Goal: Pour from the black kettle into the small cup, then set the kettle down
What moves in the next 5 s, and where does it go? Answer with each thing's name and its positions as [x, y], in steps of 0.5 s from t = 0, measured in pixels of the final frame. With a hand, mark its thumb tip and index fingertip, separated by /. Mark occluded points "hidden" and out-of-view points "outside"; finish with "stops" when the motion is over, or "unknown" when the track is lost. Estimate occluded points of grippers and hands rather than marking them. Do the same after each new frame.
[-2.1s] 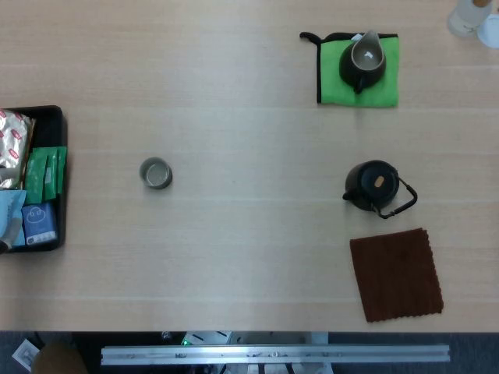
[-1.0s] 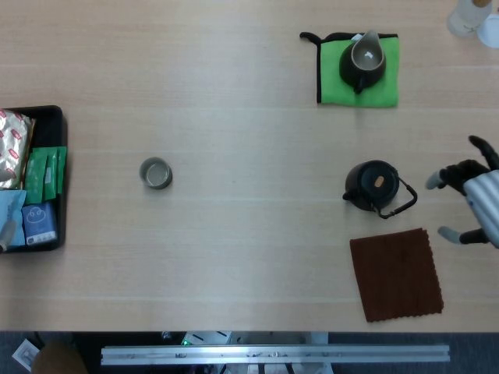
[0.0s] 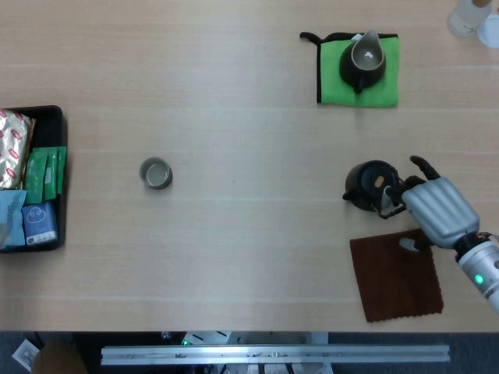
black kettle: [373, 186] [373, 186] [373, 186] [374, 188] [374, 195] [379, 197] [386, 206] [390, 192] [401, 190] [408, 187] [421, 176]
left robot hand: [5, 225]/[0, 176] [5, 225]/[0, 176] [3, 226]/[0, 176] [2, 227]/[0, 176] outside outside [2, 227]/[0, 177] [8, 226]/[2, 177] [11, 225]/[8, 178] [12, 226]/[10, 178] [22, 224]/[25, 178]
right robot hand: [401, 242]/[384, 206] [400, 244]/[383, 209] [398, 249]/[384, 216] [397, 251]/[390, 228] [391, 247]/[400, 236] [387, 238]/[403, 229] [387, 227]/[411, 218] [388, 212]/[425, 203] [393, 197]/[437, 195] [406, 176]/[445, 193] [418, 166]/[455, 186]

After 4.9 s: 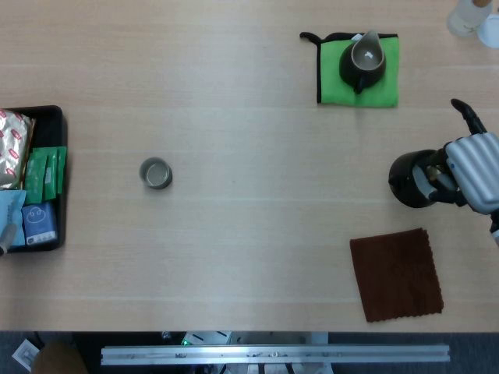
black kettle: [417, 178] [434, 167] [445, 161] [453, 159] [456, 161] [457, 162] [457, 163] [460, 162] [465, 162] [465, 163] [447, 166]
small grey cup: [156, 173] [156, 173] [156, 173] [156, 173] [156, 173] [156, 173] [176, 177] [224, 188] [246, 196] stops
left robot hand: [12, 225]/[12, 178] [62, 219]/[73, 174] [116, 201]/[135, 154] [147, 193]/[166, 148] [151, 192]/[170, 151] [149, 191]/[165, 156] [169, 194]/[184, 159] [215, 205]/[233, 170] [238, 212]/[258, 179] [237, 213]/[260, 169] [203, 189]/[226, 139]
right robot hand: [416, 168]/[453, 188] [430, 159]/[465, 179] [436, 155]/[471, 176] [442, 154]/[476, 176] [445, 155]/[479, 177] [447, 157]/[481, 178] [448, 157]/[481, 178] [451, 157]/[485, 178] [457, 157]/[491, 178] [457, 157]/[490, 178] [437, 161]/[473, 182]

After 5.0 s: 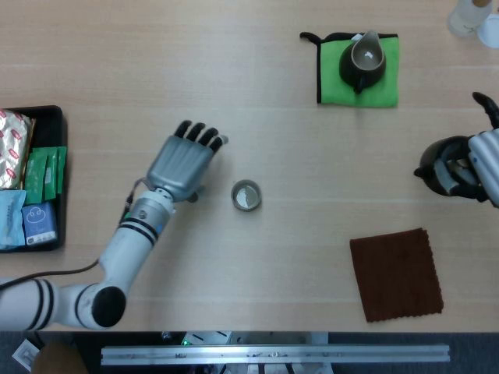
black kettle: [447, 166] [398, 167] [355, 168] [313, 169] [290, 170] [278, 170] [274, 167] [277, 161] [279, 157] [279, 156] [275, 157]
left robot hand: [203, 189]/[226, 139] [139, 175]/[155, 119] [107, 185]/[121, 127] [95, 192]/[108, 133] [94, 193]/[107, 134] [90, 192]/[102, 132] [86, 195]/[96, 134] stops
right robot hand: [437, 161]/[473, 182] [385, 165]/[419, 182] [339, 167]/[371, 182] [293, 170]/[323, 183] [266, 172]/[293, 183] [249, 178]/[274, 185] [245, 181]/[267, 185] [246, 178]/[268, 182] [248, 174]/[269, 178] [246, 174]/[267, 178] [242, 176]/[264, 180]

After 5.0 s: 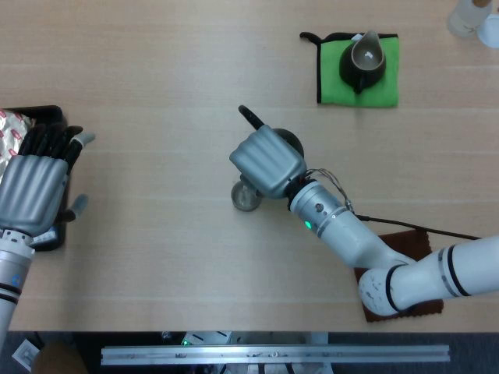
black kettle: [275, 157] [277, 164] [281, 167] [314, 157] [343, 159] [353, 167] [358, 171] [362, 174] stops
right robot hand: [242, 176]/[264, 180] [246, 181]/[268, 185] [253, 175]/[278, 183] [293, 156]/[320, 169] [325, 154]/[353, 168] [335, 163]/[362, 175] [340, 166]/[367, 179] [346, 170]/[372, 181] [348, 174]/[373, 184] [346, 182]/[374, 185] [345, 194]/[373, 186]

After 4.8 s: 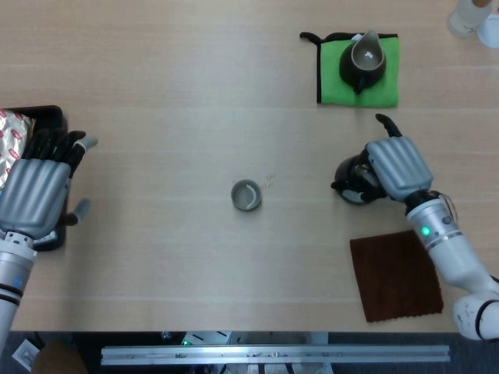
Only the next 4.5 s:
left robot hand: [87, 201]/[97, 141] [87, 202]/[97, 142] [86, 202]/[96, 142] [85, 203]/[95, 143] [85, 203]/[95, 143] [85, 202]/[94, 142] [82, 200]/[91, 139] [80, 197]/[88, 134] [66, 198]/[69, 135] [45, 205]/[40, 142]
right robot hand: [344, 192]/[374, 185] [347, 196]/[370, 187] [347, 196]/[370, 186] [347, 195]/[371, 185] [351, 193]/[375, 182] [354, 191]/[366, 166] [358, 187]/[353, 133] [390, 179]/[377, 105] [460, 179]/[456, 98] outside

